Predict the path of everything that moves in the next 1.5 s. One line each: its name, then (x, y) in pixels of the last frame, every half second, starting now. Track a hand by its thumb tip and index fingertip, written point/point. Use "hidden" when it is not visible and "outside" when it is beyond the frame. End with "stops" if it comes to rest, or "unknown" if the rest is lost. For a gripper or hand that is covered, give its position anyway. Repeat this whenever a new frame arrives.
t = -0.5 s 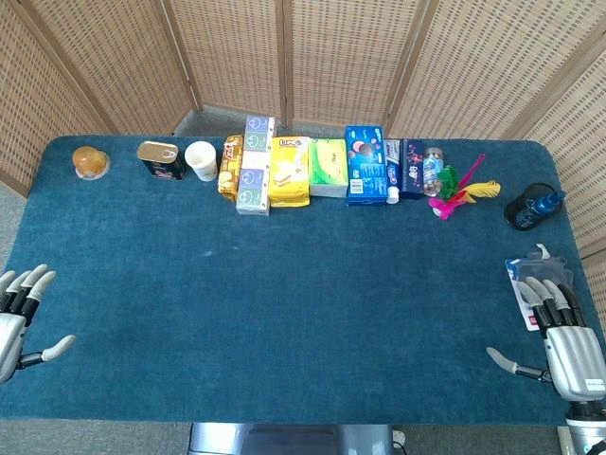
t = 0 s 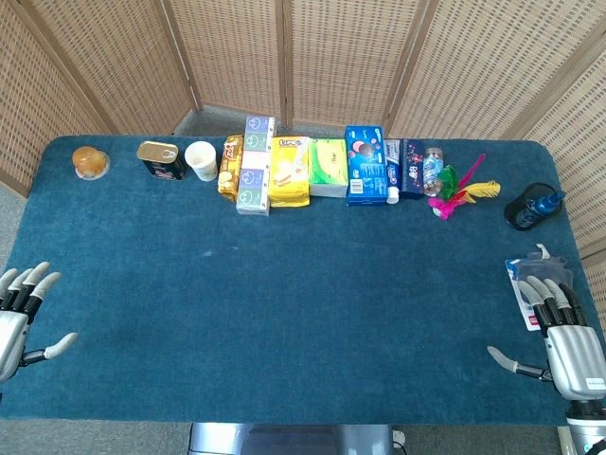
left robot hand: (77, 335)/(60, 275) (72, 332)/(29, 339) (124, 361)/(92, 341) (201, 403)/(190, 359)
right robot hand: (489, 348)/(519, 282) (489, 348)/(519, 282) (491, 346)/(524, 281) (502, 339)/(539, 276)

